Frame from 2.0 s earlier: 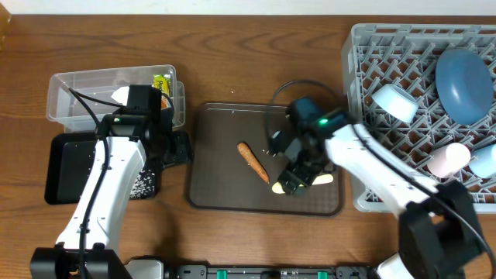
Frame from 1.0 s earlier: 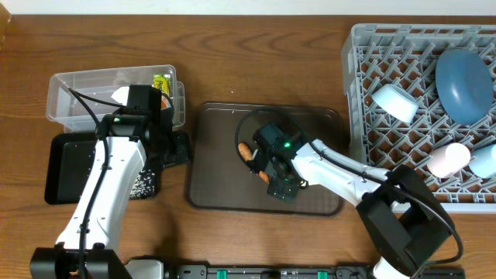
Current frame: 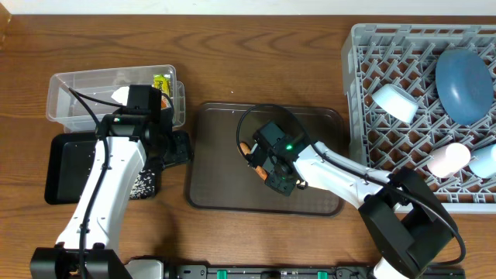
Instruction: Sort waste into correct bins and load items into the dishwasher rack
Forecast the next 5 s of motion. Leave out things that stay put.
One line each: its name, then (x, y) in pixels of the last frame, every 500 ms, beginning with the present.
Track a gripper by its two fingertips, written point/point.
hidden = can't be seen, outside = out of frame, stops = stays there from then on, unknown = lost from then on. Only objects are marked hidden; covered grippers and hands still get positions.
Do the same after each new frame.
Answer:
yellow plastic spoon: (301, 182) (301, 182) (303, 186) (304, 190) (303, 190) (287, 191) (277, 193) (275, 194) (276, 194) (279, 191) (307, 162)
robot's right gripper: (278, 186)/(285, 174) (278, 185)/(285, 174) (279, 184)/(286, 175) (280, 183)/(285, 176) (281, 179)/(287, 174) (287, 165)/(288, 164) (288, 158)/(300, 153) (273, 178)/(291, 175) (264, 200)/(284, 199) (276, 200)/(277, 200) (301, 169)/(303, 169)

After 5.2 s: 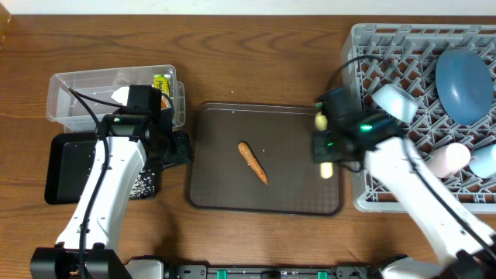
yellow plastic spoon: (323, 145) (354, 140) (369, 137) (376, 133) (379, 132) (371, 138) (363, 143) stops
robot's right gripper: (325, 149)/(327, 149) (362, 143)/(364, 143) (366, 144)/(368, 144) (373, 143)/(375, 143) (378, 137)/(379, 137) (370, 145)/(380, 146) (356, 138)/(374, 138) (357, 141)/(374, 141) (334, 125)/(352, 123) (333, 147)/(349, 146) (335, 149)/(352, 148)

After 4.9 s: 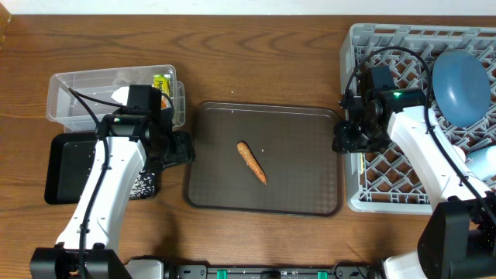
orange carrot: (252, 163) (252, 163) (252, 163) (252, 163) (250, 165) (205, 157) (118, 162) (94, 178) (98, 183) stops
robot's left gripper: (173, 159)/(194, 154) (185, 150)/(206, 146) (221, 143)/(241, 139) (236, 154)/(256, 149) (245, 155)/(252, 153) (211, 147)/(217, 145) (97, 154)/(103, 149) (75, 178)/(79, 172) (84, 189)/(91, 177) (82, 184)/(93, 163) (153, 154)/(184, 144)
robot's right gripper: (335, 149)/(352, 148) (333, 140)/(354, 139) (357, 131)/(384, 133) (357, 131)/(384, 133) (357, 131)/(384, 134) (357, 133)/(385, 135) (359, 134)/(387, 136) (359, 135)/(387, 138) (359, 137)/(387, 139) (356, 134)/(390, 137) (342, 122)/(378, 125)

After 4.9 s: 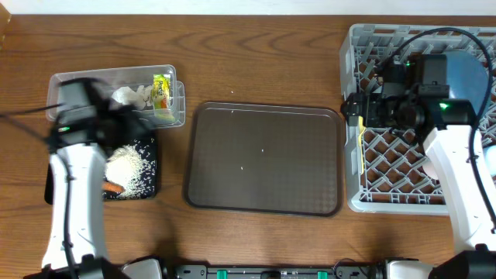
robot's left gripper: (126, 138)/(154, 121) (159, 184)/(190, 178) (114, 187)/(160, 185) (100, 203)/(150, 200) stops
robot's right gripper: (341, 109)/(376, 111) (351, 145)/(389, 149) (361, 159)/(403, 160) (362, 178)/(403, 178) (361, 180)/(403, 181) (362, 182)/(403, 183) (359, 163)/(402, 158) (350, 164)/(393, 155) stops

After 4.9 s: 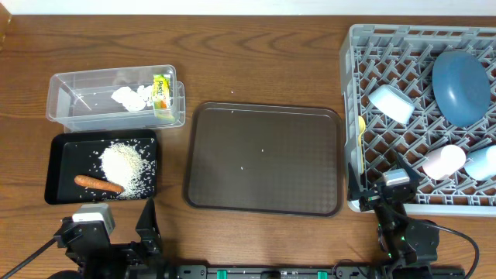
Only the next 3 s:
robot's left gripper: (100, 203)/(151, 200) (114, 202)/(160, 199) (132, 173)/(172, 170) (133, 154)/(173, 152) (138, 160)/(177, 158) stops

